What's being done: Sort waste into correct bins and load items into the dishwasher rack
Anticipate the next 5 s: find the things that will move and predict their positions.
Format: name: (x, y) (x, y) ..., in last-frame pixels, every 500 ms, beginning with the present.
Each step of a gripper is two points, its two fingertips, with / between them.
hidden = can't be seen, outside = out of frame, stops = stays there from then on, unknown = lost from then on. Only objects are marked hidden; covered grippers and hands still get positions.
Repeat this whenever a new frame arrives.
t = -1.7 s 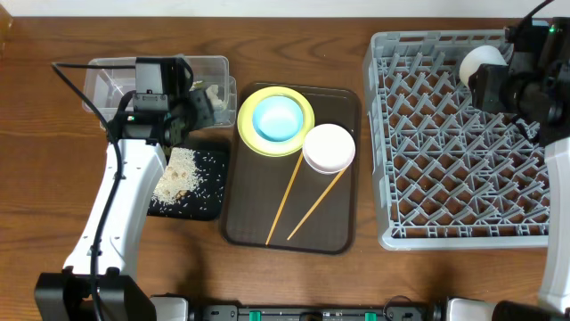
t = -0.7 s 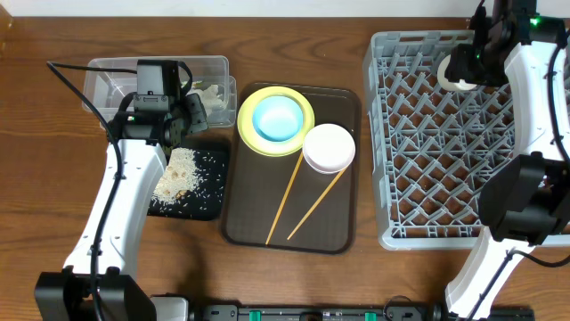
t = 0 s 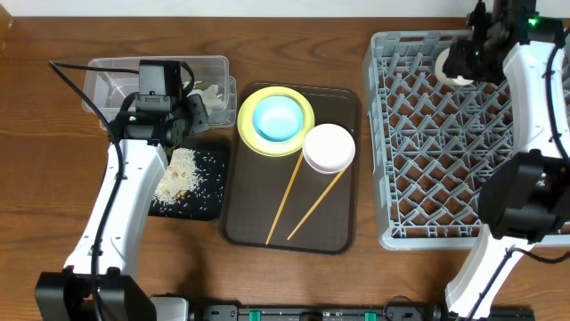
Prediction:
white cup: (454, 67) (447, 74) (444, 77) (443, 78) hidden (439, 81) stops
robot's right gripper: (446, 69)/(471, 72) (428, 53)/(468, 59) (418, 44)/(461, 46) (449, 76)/(449, 76) (441, 86)/(441, 86) (444, 73)/(444, 73) (459, 67)/(459, 67) (463, 70)/(463, 70) (439, 72)/(439, 72) (457, 67)/(458, 67) (433, 65)/(465, 65)

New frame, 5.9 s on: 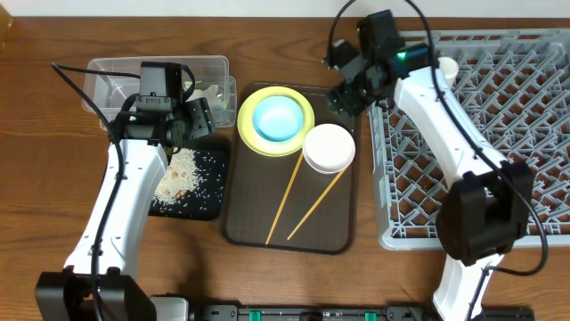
pink bowl: (329, 148) (329, 148) (327, 147) (335, 121) hidden (440, 65) (419, 68) (436, 65) (424, 76) (414, 84) hidden
robot's right gripper: (330, 109)/(355, 90) (327, 136)/(348, 119) (340, 135)/(340, 135) (348, 112)/(348, 112) (450, 39)/(450, 39) (460, 60)/(460, 60) (435, 66)/(435, 66) (446, 52)/(446, 52) (432, 69)/(432, 69) (388, 89)/(411, 78) (348, 68)/(389, 51)

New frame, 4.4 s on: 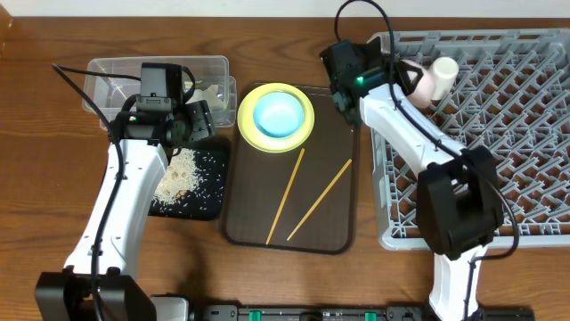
pink bowl: (414, 84) hidden hidden hidden (397, 108) stops
light blue bowl: (278, 115) (278, 115) (278, 115) (277, 118) (277, 121) (362, 86) (459, 74) (521, 96) (499, 86) (494, 88) (486, 98)
robot's left gripper: (172, 127)/(205, 119) (172, 127)/(205, 119) (164, 133)/(196, 122) (148, 143)/(177, 125) stops
robot's right gripper: (404, 81)/(417, 74) (369, 70)/(411, 55) (303, 86)/(330, 72) (285, 113)/(300, 106) (298, 114)/(298, 114) (362, 51)/(362, 51) (526, 60)/(526, 60) (557, 99)/(557, 99) (510, 85)/(510, 85) (510, 72)/(510, 72) (507, 86)/(507, 86)

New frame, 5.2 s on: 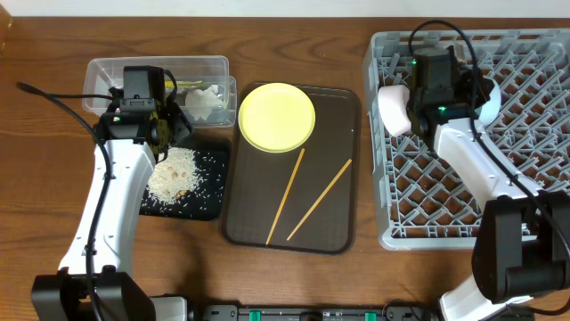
light blue bowl: (481, 102) (465, 107) hidden hidden hidden hidden hidden (446, 129) (446, 129) (446, 129) hidden
yellow plate: (276, 118) (276, 118) (276, 118) (276, 118) (276, 118) (276, 118) (276, 118) (276, 118) (276, 118) (278, 123) (313, 101)
robot's left gripper: (147, 142)/(177, 125) (147, 143)/(177, 125) (147, 143)/(177, 125) (147, 142)/(177, 125) (147, 142)/(177, 125) (147, 142)/(177, 125) (144, 143)/(177, 124) (136, 149)/(168, 129) stops
robot's right gripper: (489, 84)/(489, 84) (440, 101)/(462, 89) (437, 95)/(463, 88) (477, 118)/(491, 117) (461, 111)/(496, 107) (410, 103)/(457, 92) (336, 99)/(375, 81) (299, 106)/(325, 97) (301, 116)/(319, 113) (312, 121)/(313, 120) (348, 78)/(348, 78)

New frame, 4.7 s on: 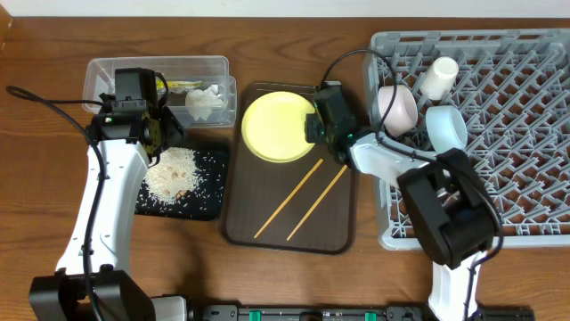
yellow plate: (280, 127) (336, 85) (433, 126) (453, 156) (431, 165) (431, 161) (435, 152) stops
robot's right gripper: (318, 117)/(318, 117) (387, 67)/(387, 67) (477, 96)/(477, 96) (477, 116)/(477, 116) (414, 108)/(455, 79) (345, 120)/(375, 106) (300, 188)/(330, 185) (311, 192)/(340, 192) (312, 190)/(343, 186) (312, 191)/(342, 183) (311, 192)/(337, 189)

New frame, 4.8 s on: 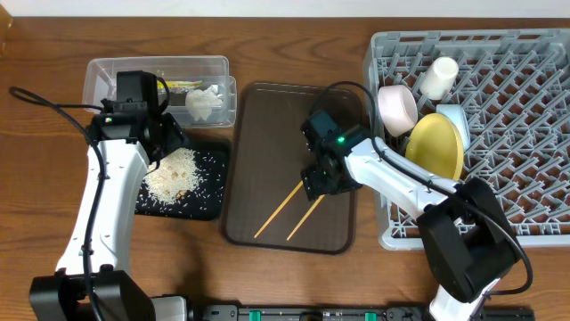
wooden chopstick: (289, 198) (289, 198) (289, 198) (286, 198) (284, 199) (284, 199) (284, 199) (284, 199) (284, 199) (283, 198) (275, 196)
wooden chopstick: (320, 200) (320, 200) (320, 200) (326, 203) (341, 200) (384, 184) (398, 190) (392, 199) (392, 199) (392, 199) hidden
robot's left gripper: (135, 158)/(171, 137) (134, 147)/(169, 126) (134, 147)/(169, 126) (134, 149)/(169, 128) stops
robot's right gripper: (310, 192)/(338, 186) (315, 191)/(336, 191) (313, 188)/(336, 188) (322, 185)/(322, 185) (334, 180)/(334, 180) (389, 165)/(389, 165) (399, 169)/(400, 169) (388, 156)/(405, 155) (305, 137)/(329, 131) (278, 182)/(299, 175) (296, 183)/(302, 182)

